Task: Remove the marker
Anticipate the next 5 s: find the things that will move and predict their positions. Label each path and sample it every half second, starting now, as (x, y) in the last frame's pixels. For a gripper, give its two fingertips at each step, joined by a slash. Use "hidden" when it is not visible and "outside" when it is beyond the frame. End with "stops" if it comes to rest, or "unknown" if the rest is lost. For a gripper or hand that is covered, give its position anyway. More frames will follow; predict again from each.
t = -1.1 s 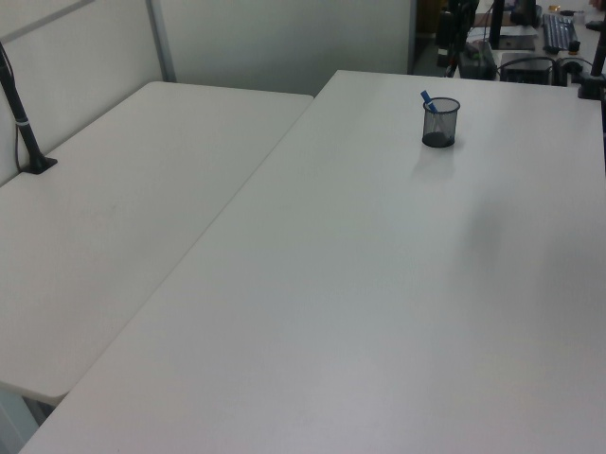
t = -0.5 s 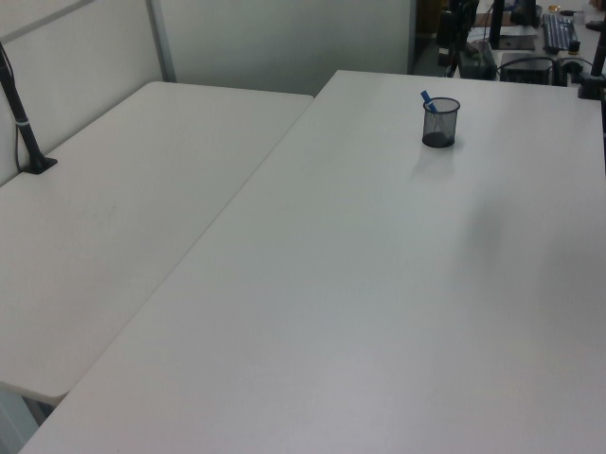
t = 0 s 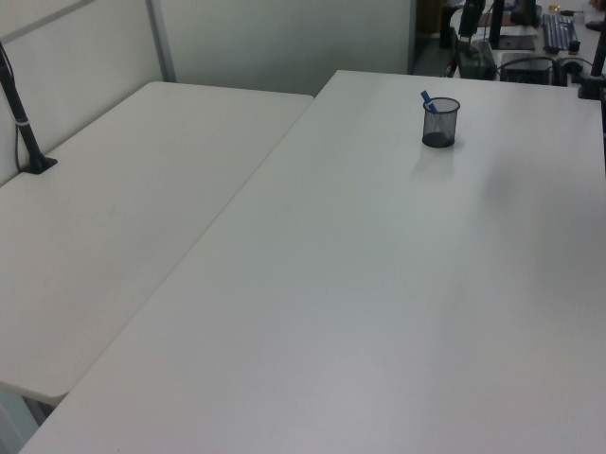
blue and white marker: (436, 116) (436, 116) (436, 116) (436, 117) (436, 117) (436, 117) (436, 117) (437, 110) (449, 89) (464, 107) (452, 151)
gripper: (471, 32)/(463, 50) (444, 63)/(428, 82) (428, 90)/(411, 106) (415, 98)/(413, 99) (413, 82)/(412, 82) (427, 87)/(412, 100) (429, 101)/(420, 110) (425, 98)/(422, 101) (431, 68)/(427, 72) (447, 96)/(444, 99) (432, 143)/(430, 146)

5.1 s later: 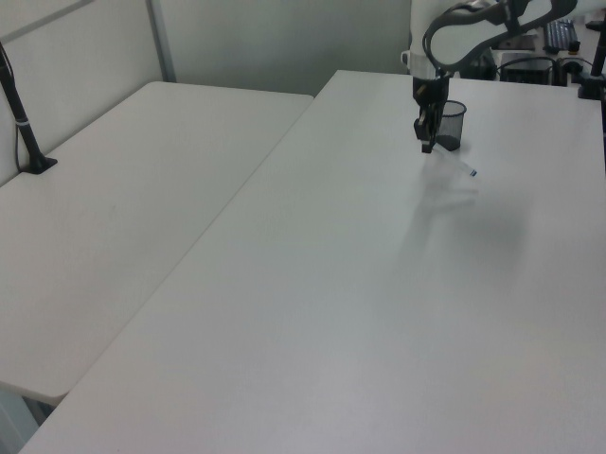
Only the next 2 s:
blue and white marker: (450, 157) (434, 181) (433, 186) stops
gripper: (430, 148)/(427, 152) (414, 173)/(410, 180) (417, 160)/(403, 178) (430, 90)/(411, 105) (462, 50)/(444, 65)

